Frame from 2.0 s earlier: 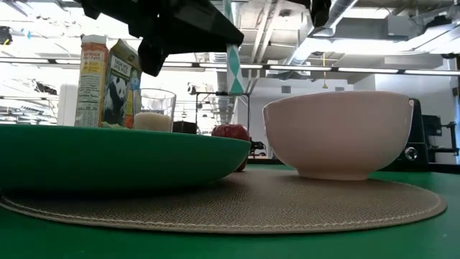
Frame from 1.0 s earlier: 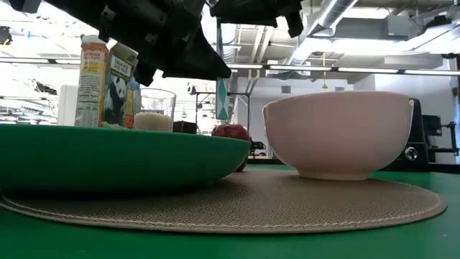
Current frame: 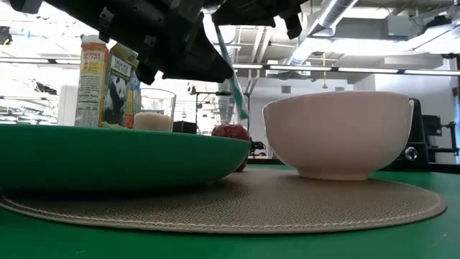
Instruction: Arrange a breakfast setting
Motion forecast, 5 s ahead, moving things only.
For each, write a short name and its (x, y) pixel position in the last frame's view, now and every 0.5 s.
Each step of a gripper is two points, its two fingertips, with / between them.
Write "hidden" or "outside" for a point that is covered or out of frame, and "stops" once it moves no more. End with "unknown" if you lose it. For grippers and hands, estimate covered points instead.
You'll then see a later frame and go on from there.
spoon with teal and white handle: (226, 58) (226, 58) (222, 59) (223, 59) (223, 58) (224, 55) (223, 54) (223, 53) (216, 51) (213, 43) (211, 39)
robot's left gripper: (225, 77)/(231, 75) (224, 77)/(231, 73) (217, 80)/(224, 77) (184, 55)/(192, 46) (163, 44)/(166, 39) (160, 14)/outside (191, 16)/(194, 0) (200, 7)/outside outside outside outside
robot's right gripper: (216, 22)/(216, 22) (215, 24)/(215, 24) (215, 24)/(215, 24) (215, 24)/(215, 24) (215, 22)/(215, 22) (215, 19)/(215, 19) (214, 17)/(215, 17) (214, 16)/(214, 16) (212, 1)/(215, 6) outside (219, 26)/(231, 31)

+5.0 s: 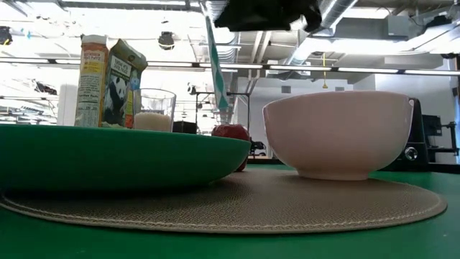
spoon with teal and white handle: (211, 39) (214, 37) (215, 38) (215, 39) (215, 40) hidden hidden (424, 19) (441, 61) (438, 114) (427, 149)
robot's left gripper: outside outside outside outside outside outside (94, 39)/(90, 36) (82, 72)/(76, 71) (85, 69)/(78, 66) stops
robot's right gripper: (219, 26)/(231, 31) (209, 34)/(222, 36) (210, 37)/(218, 39) (211, 38)/(215, 38) (211, 37)/(214, 38) outside outside (381, 12)/(383, 16) (435, 63)/(438, 64) (432, 119)/(437, 120) (412, 149)/(416, 150)

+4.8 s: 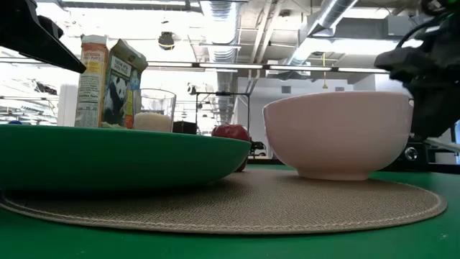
spoon with teal and white handle: (427, 141) (427, 162) (426, 170) (425, 170) (425, 171) stops
robot's left gripper: (84, 69)/(78, 66) (85, 69)/(78, 66) (85, 69)/(78, 66) (85, 68)/(78, 66) (85, 68)/(78, 65) (85, 68)/(78, 65) (84, 69)/(77, 66) (79, 73)/(71, 70) (111, 71)/(102, 69) (159, 29)/(149, 20) (149, 8)/(149, 7)
robot's right gripper: (419, 140)/(423, 141) (412, 163)/(416, 165) (414, 171)/(418, 173) (412, 171)/(420, 173) (413, 171)/(420, 173) (410, 170)/(422, 174) (409, 159)/(427, 166) (406, 110)/(416, 121) (351, 16)/(351, 33) (312, 16)/(310, 28) (311, 26)/(310, 29)

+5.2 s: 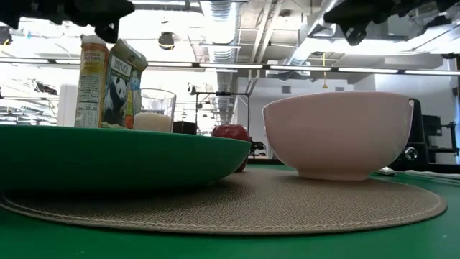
robot's left gripper: (135, 6)/(135, 6) (123, 9)/(123, 9) (121, 14)/(121, 14) (126, 36)/(126, 36) (125, 53)/(125, 53) (118, 53)/(118, 53) (115, 52)/(115, 52) (116, 56)/(116, 55) (116, 60)/(116, 60) stops
robot's right gripper: (323, 18)/(322, 20) (347, 30)/(346, 31) (361, 42)/(360, 44) (368, 48)/(367, 49) (366, 62)/(365, 63) (371, 60)/(370, 61) (368, 66)/(367, 67) stops

